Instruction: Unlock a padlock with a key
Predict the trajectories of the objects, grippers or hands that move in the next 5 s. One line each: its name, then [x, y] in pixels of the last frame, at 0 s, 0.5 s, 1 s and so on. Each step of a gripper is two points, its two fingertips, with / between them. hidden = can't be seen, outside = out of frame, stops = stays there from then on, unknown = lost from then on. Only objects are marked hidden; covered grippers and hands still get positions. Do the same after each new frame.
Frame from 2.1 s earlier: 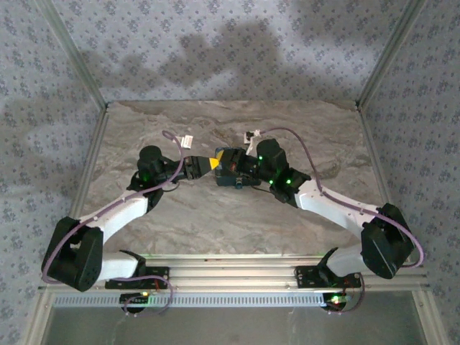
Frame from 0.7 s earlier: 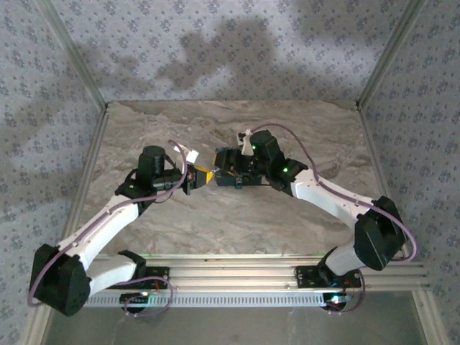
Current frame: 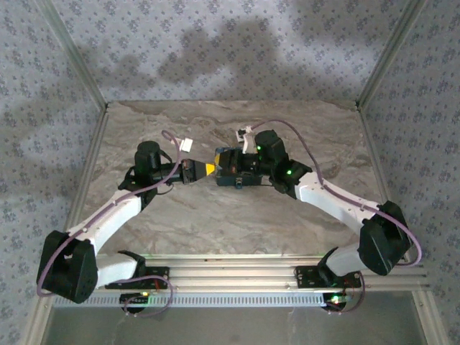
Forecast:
robot's left gripper: [214, 167]/[214, 167] [211, 168]/[214, 169] [211, 165]/[213, 169] [214, 165]/[216, 169] [215, 169]/[216, 172] [216, 169]/[216, 171] [215, 169]/[216, 171] [215, 168]/[216, 171] [215, 168]/[216, 171] [215, 170]/[215, 170] [209, 175]/[209, 175]
robot's right gripper: [216, 158]/[216, 158] [218, 160]/[218, 160] [215, 163]/[215, 163] [214, 165]/[214, 165] [215, 163]/[215, 163] [214, 160]/[214, 160] [214, 161]/[214, 161] [214, 161]/[214, 161] [214, 162]/[214, 162] [214, 162]/[215, 162] [223, 158]/[235, 156]

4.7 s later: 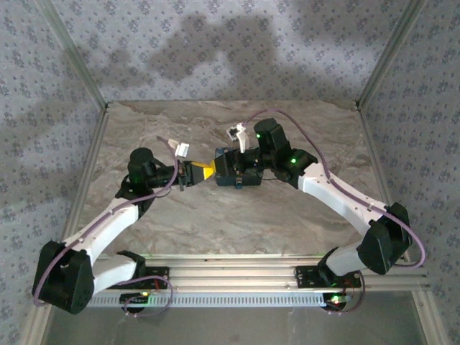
blue Starry Night tin box: [239, 167] [239, 167] [239, 167] [238, 166] [238, 165] [234, 166] [227, 165] [231, 161] [239, 162] stops
small blue padlock: [239, 185] [239, 185] hidden hidden hidden hidden [231, 182] [232, 175] stops
small silver key: [214, 170] [207, 176] [204, 184] [201, 190] [201, 190] [204, 193] [212, 193] [219, 186] [226, 183] stops
robot's left gripper: [213, 169]/[213, 169] [205, 179]/[205, 179] [200, 192]/[200, 192] [199, 194]/[199, 194] [199, 194]/[199, 194] [202, 198]/[202, 198] [211, 197]/[211, 197] [217, 189]/[217, 189] [225, 185]/[225, 185] [226, 183]/[226, 183] [224, 181]/[224, 181]
robot's right gripper: [212, 164]/[219, 161] [235, 167]/[249, 167] [237, 189]/[249, 188] [234, 184]/[246, 184] [237, 181]/[239, 181] [238, 180]/[240, 180] [233, 180]/[235, 181] [237, 170]/[239, 171] [236, 170]/[238, 171] [233, 171]/[235, 173] [231, 172]/[233, 173]

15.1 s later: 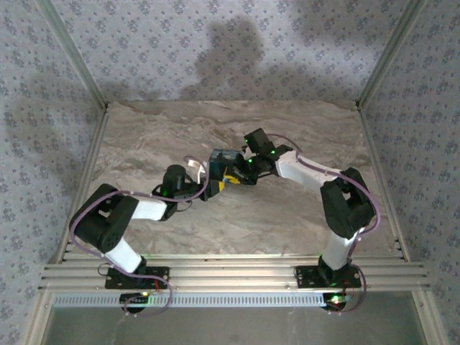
small blue padlock: [226, 180] [226, 191] [225, 197] [223, 197] [221, 198] [223, 197] [223, 196] [225, 196] [227, 197] stops
small silver key: [224, 182] [222, 192] [221, 199] [220, 200] [218, 201] [221, 201] [219, 200] [222, 199] [223, 200] stops
robot's left gripper: [224, 183]/[224, 183] [220, 198]/[220, 198] [220, 199]/[220, 199] [220, 201]/[220, 201] [218, 201]/[218, 201] [221, 203]/[221, 203] [217, 200]/[217, 200] [223, 198]/[223, 198] stops
robot's right gripper: [226, 177]/[228, 178] [219, 191]/[229, 197] [222, 194]/[234, 200] [219, 189]/[228, 195] [221, 191]/[224, 193] [223, 193]/[225, 194] [220, 190]/[232, 197] [222, 190]/[234, 197] [222, 190]/[235, 198] [225, 188]/[234, 194] [227, 193]/[233, 197]

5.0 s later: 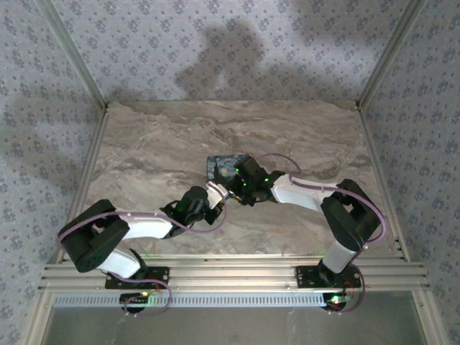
small blue padlock: [229, 197] [228, 195] [233, 195] [245, 195] [251, 187] [258, 180] [266, 174] [225, 191] [194, 205] stops
small silver key: [226, 201] [224, 200] [230, 200] [242, 199] [248, 192] [254, 184] [264, 179] [223, 196] [197, 211] stops
robot's left gripper: [224, 200]/[224, 200] [222, 200]/[222, 200] [218, 199]/[220, 201] [212, 182]/[222, 189] [208, 184]/[219, 190] [203, 183]/[214, 188] [181, 179]/[203, 185] [146, 177]/[170, 169] [143, 187]/[166, 179] [141, 174]/[166, 171] [132, 169]/[157, 169]
robot's right gripper: [227, 193]/[233, 196] [226, 195]/[231, 197] [225, 193]/[225, 193] [252, 193]/[252, 193] [254, 192]/[254, 192] [258, 176]/[258, 176] [272, 168]/[272, 168] [211, 192]/[211, 192] [191, 197]/[201, 196] [234, 151]/[256, 149] [322, 173]/[349, 180]

